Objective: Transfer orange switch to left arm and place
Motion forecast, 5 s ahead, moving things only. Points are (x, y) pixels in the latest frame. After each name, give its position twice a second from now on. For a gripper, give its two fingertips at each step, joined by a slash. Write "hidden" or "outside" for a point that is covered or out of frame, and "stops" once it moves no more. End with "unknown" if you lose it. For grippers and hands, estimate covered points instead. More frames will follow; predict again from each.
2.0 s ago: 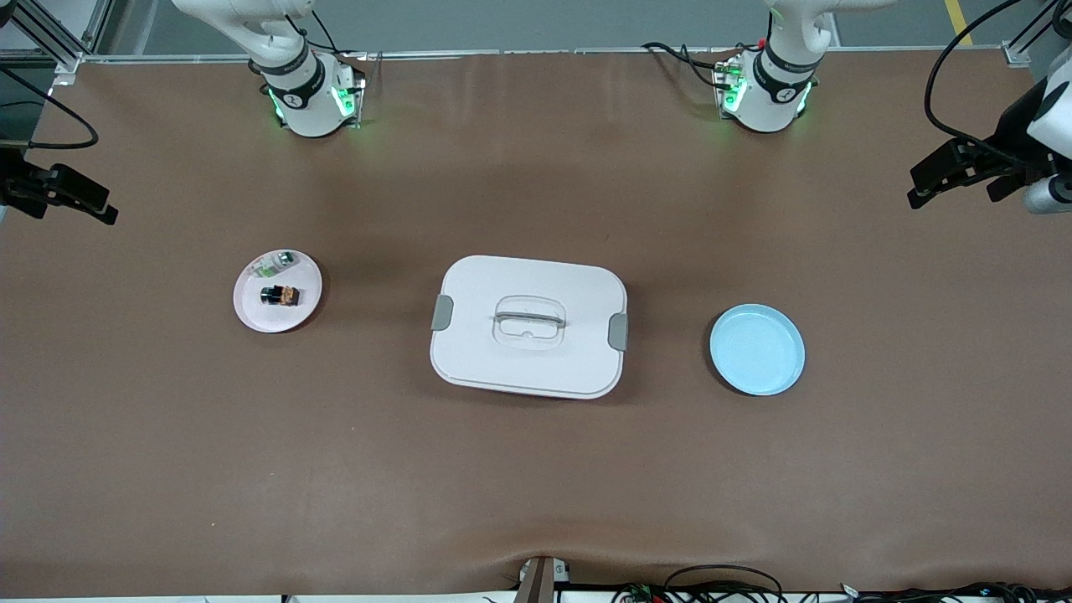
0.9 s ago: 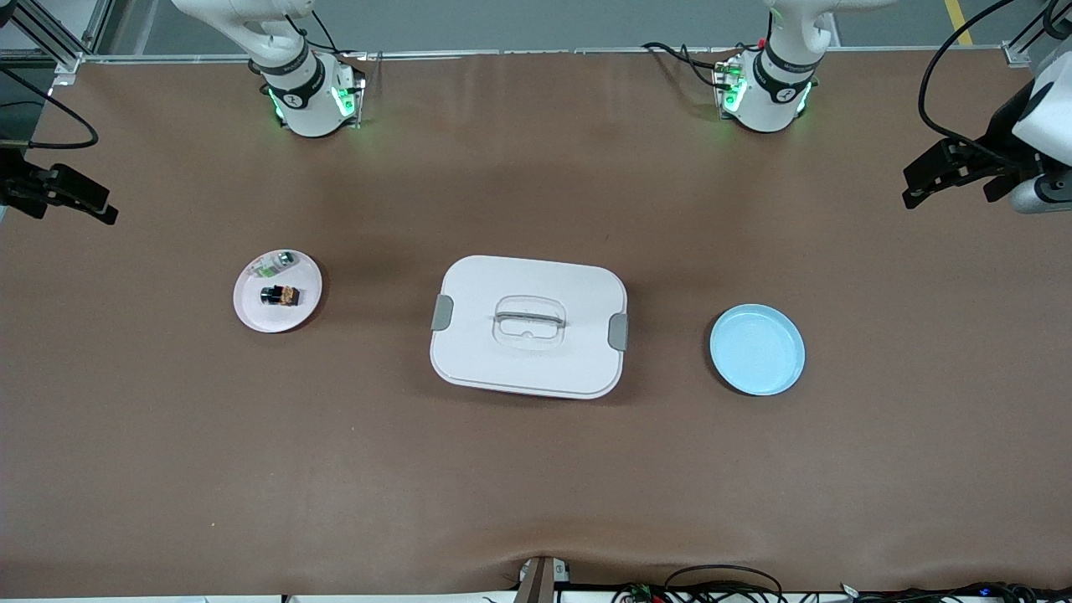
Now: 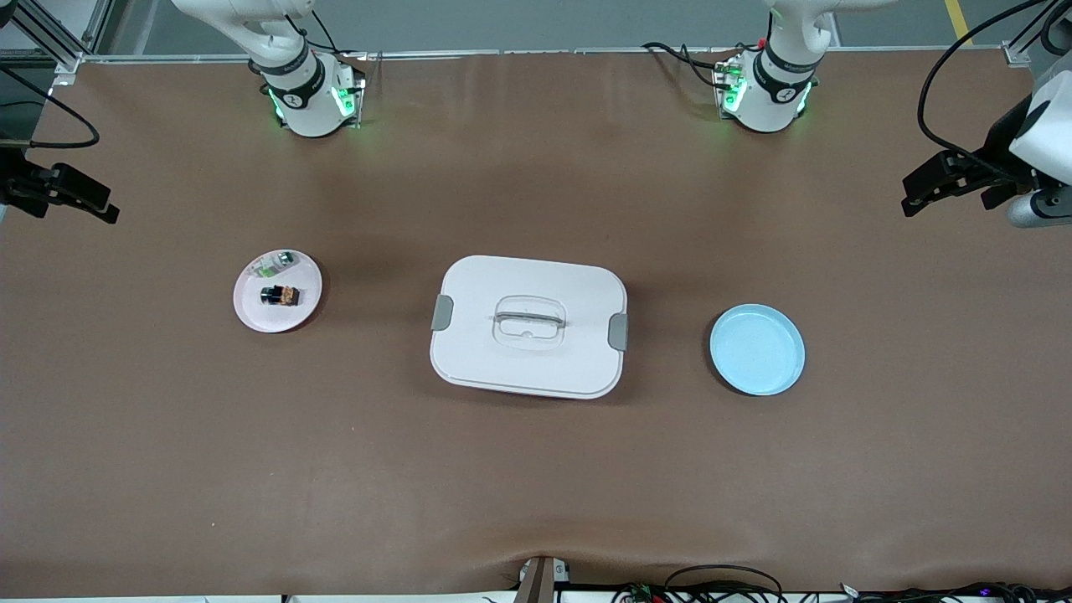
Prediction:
robot's right gripper: (48, 212)/(114, 217) (90, 212)/(154, 214) (154, 268)/(208, 270) (195, 284)/(243, 285) (216, 293)/(262, 294) (232, 293)/(276, 294) (244, 294)/(286, 295) (247, 296)/(290, 296) (252, 298)/(294, 298) stops

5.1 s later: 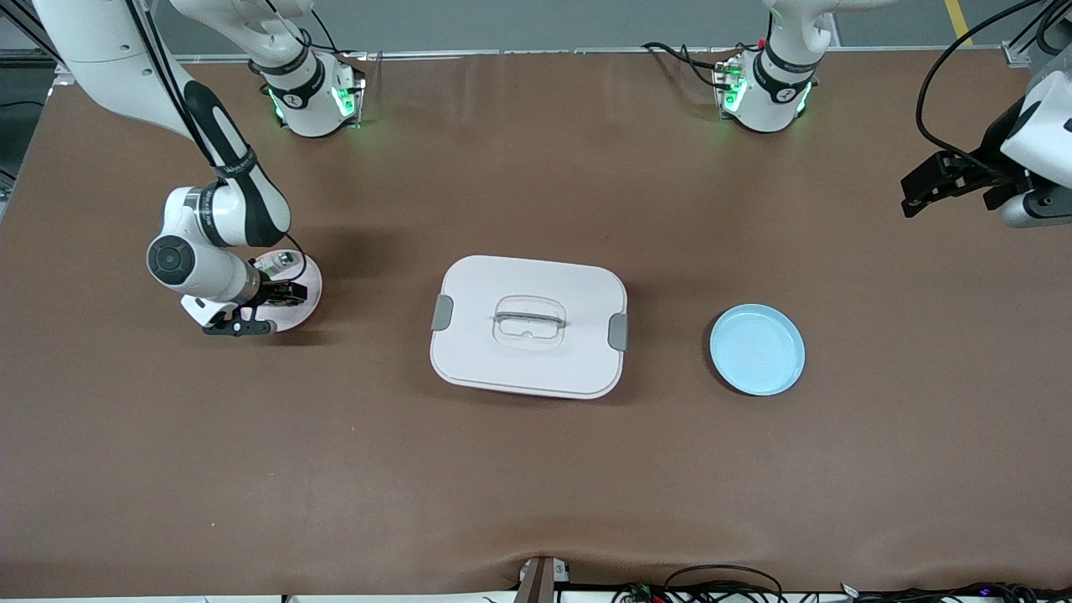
orange and black switch: (280, 296) (280, 296) (279, 290) (279, 276) (293, 260) (307, 245) (332, 229) (402, 213) (485, 203) (528, 214) (571, 226)
robot's left gripper: (909, 209)/(984, 201) (908, 209)/(984, 201) (906, 209)/(982, 201) (905, 209)/(981, 202) (905, 209)/(981, 202) (903, 212)/(978, 204) (889, 243)/(958, 236) (823, 233)/(881, 235) (716, 221)/(774, 230) (658, 218)/(715, 229) (609, 215)/(661, 228)
robot's right gripper: (258, 298)/(298, 297) (263, 299)/(295, 298) (263, 297)/(294, 297) (248, 281)/(282, 280) (235, 257)/(272, 257) (264, 244)/(297, 246) (314, 226)/(341, 235) (384, 204)/(412, 221) (484, 186)/(509, 211) (544, 206)/(562, 238) (577, 212)/(592, 247)

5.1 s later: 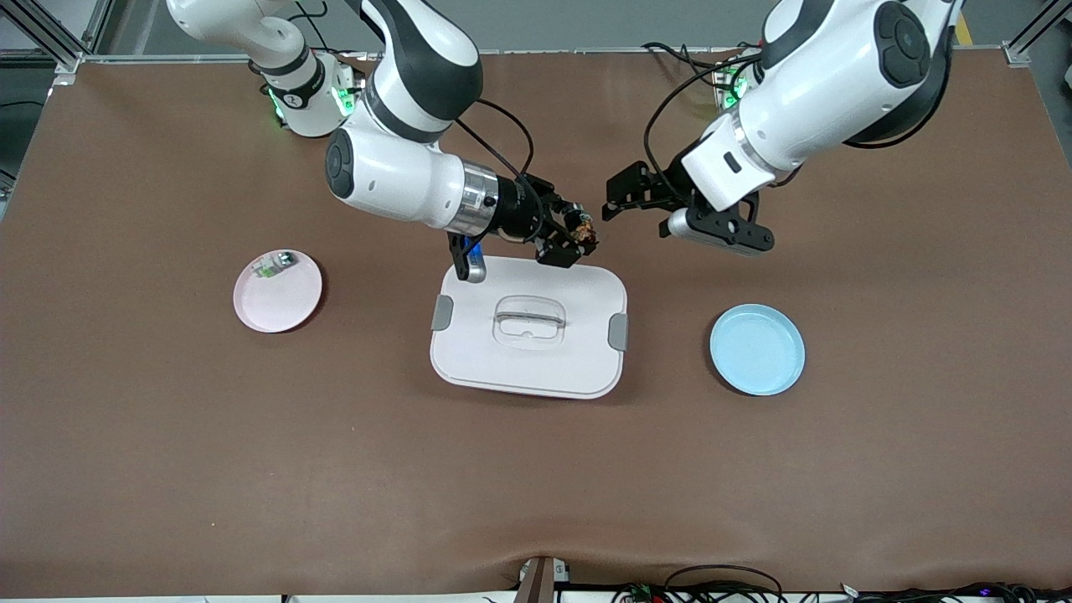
orange and black switch: (576, 228) (578, 230) (578, 231) (578, 231) (579, 232) (580, 234) (594, 249) (639, 266) (704, 274) (756, 285) (767, 295)
robot's left gripper: (604, 214)/(656, 227) (595, 208)/(639, 221) (580, 215)/(616, 226) (570, 221)/(601, 230) (569, 226)/(586, 231) (569, 226)/(586, 231) (575, 232)/(592, 236) (631, 258)/(648, 261) (709, 263)/(728, 267) (762, 261)/(780, 271) (777, 281)/(790, 294)
robot's right gripper: (578, 213)/(592, 248) (579, 214)/(593, 250) (579, 215)/(593, 250) (579, 215)/(593, 250) (579, 216)/(593, 251) (579, 216)/(593, 251) (574, 210)/(592, 257) (553, 209)/(574, 255) (433, 170)/(470, 208) (319, 181)/(369, 198) (233, 198)/(287, 205)

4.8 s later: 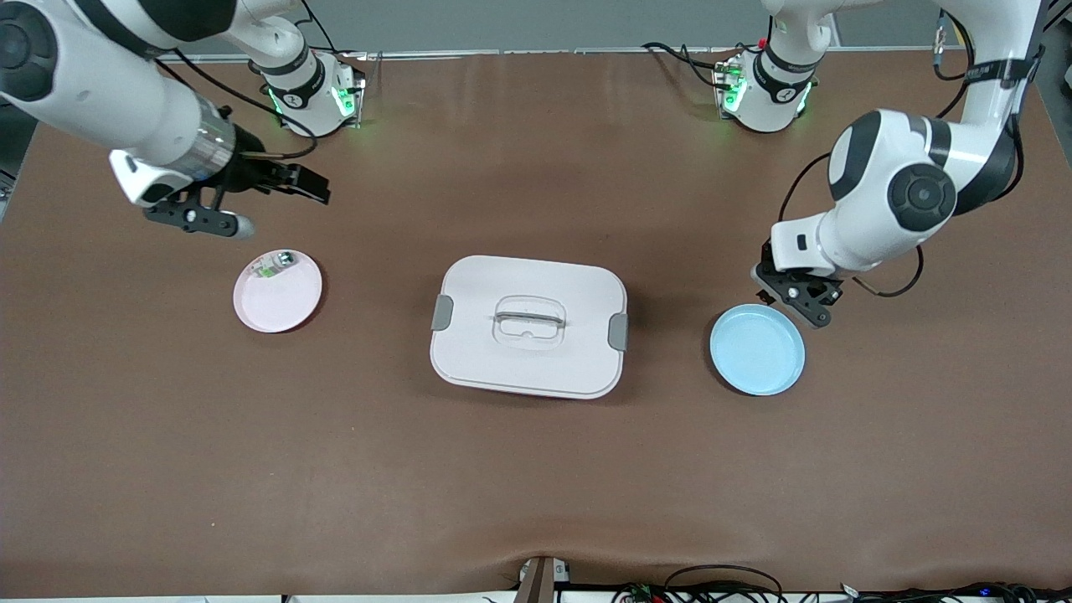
orange and black switch: (767, 295) hidden (754, 343) stops
robot's left gripper: (772, 270)/(787, 282) (774, 296)/(785, 310) (765, 319)/(771, 334) (761, 322)/(765, 338) (755, 325)/(757, 340) (763, 323)/(773, 362) (773, 335)/(804, 376) (811, 347)/(867, 374) (841, 315)/(906, 320) (903, 253)/(976, 249) (918, 213)/(990, 205)
robot's right gripper: (271, 188)/(324, 197) (204, 210)/(259, 215) (164, 229)/(219, 234) (147, 236)/(204, 242) (96, 255)/(155, 259) (47, 254)/(112, 257) (42, 250)/(108, 253) (34, 242)/(102, 244) (18, 237)/(88, 240) stops

